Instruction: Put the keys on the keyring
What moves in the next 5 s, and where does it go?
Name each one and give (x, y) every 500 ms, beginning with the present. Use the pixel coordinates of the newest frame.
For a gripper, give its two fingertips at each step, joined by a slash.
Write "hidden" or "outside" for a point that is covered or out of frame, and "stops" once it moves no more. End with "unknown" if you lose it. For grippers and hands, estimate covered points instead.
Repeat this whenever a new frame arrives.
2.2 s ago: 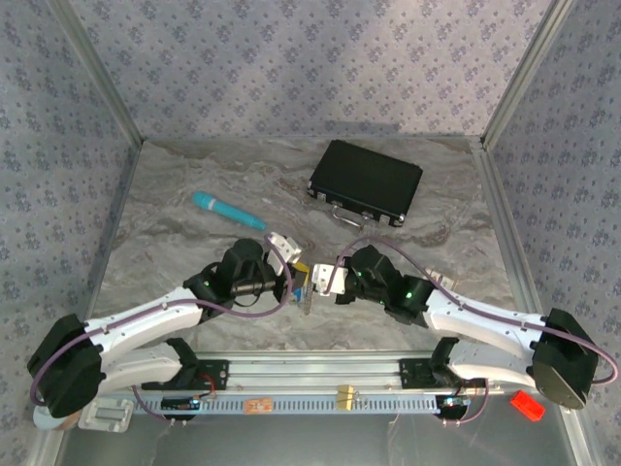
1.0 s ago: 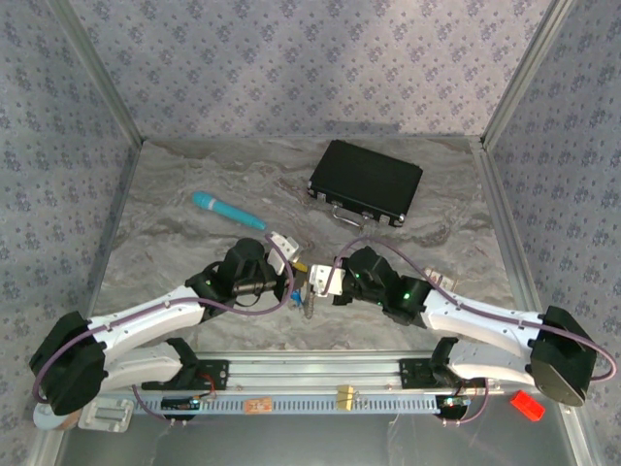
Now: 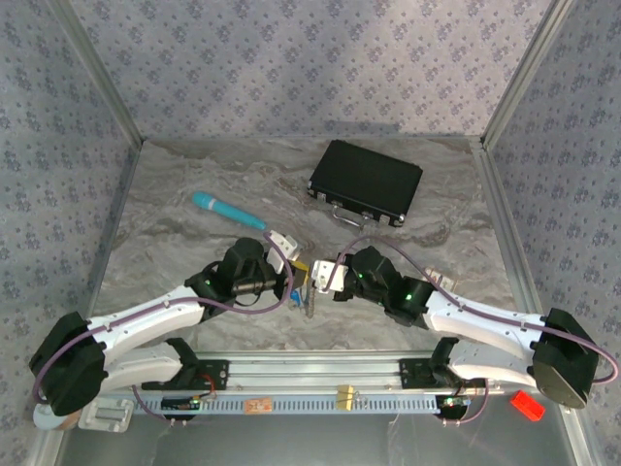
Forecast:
robot's right gripper: (319, 267)/(319, 267) (317, 269)/(317, 269) (317, 270)/(317, 269) (315, 273)/(315, 273) (315, 292)/(317, 278) (326, 270)/(330, 261) (318, 279)/(320, 271) (318, 278)/(318, 278) stops

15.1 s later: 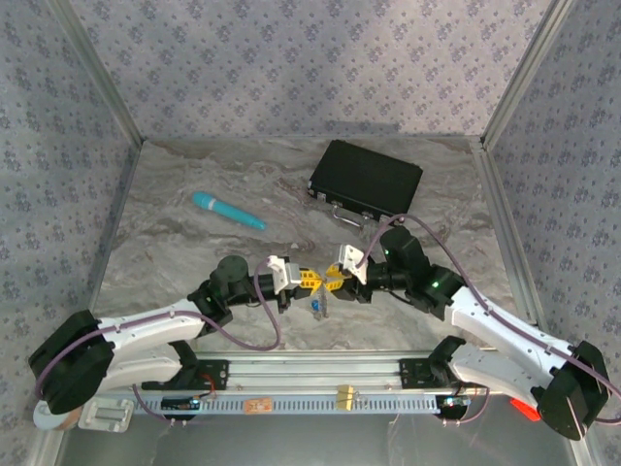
key with blue tag: (316, 309) (319, 310) (322, 311) (321, 310) (319, 308) (317, 306) (319, 307) (322, 309) (320, 308) (321, 308) (337, 313)
robot's right gripper: (325, 286)/(327, 275) (324, 280)/(325, 280) (328, 280)/(328, 280) (326, 286)/(326, 285) (333, 287)/(334, 275) (327, 284)/(329, 276) (326, 284)/(326, 282) (325, 287)/(325, 282) (329, 291)/(331, 277) (331, 291)/(332, 287) (325, 295)/(326, 293)

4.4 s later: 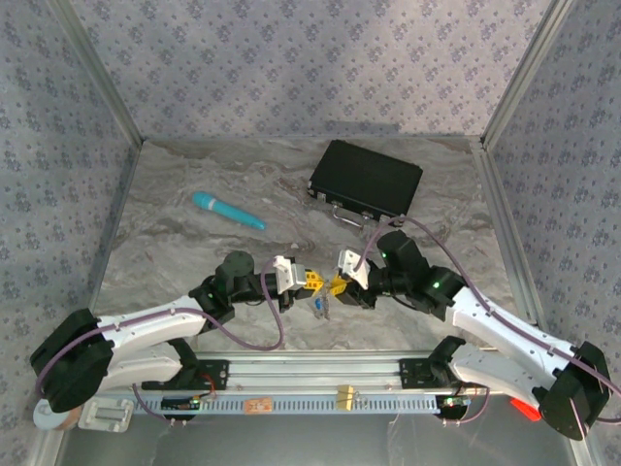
key with blue tag: (318, 307) (334, 312) (341, 316) (322, 318) (331, 316) stops

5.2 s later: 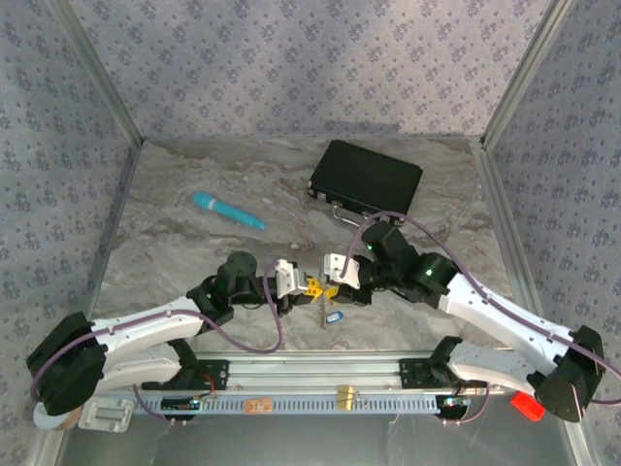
robot's right gripper: (326, 292)/(327, 284) (327, 291)/(328, 282) (326, 289)/(326, 289) (326, 291)/(326, 291) (329, 299)/(329, 285) (329, 296)/(330, 288) (324, 298)/(325, 296) (333, 293)/(336, 282) (326, 288)/(328, 279) (325, 287)/(325, 287) (326, 290)/(326, 290)

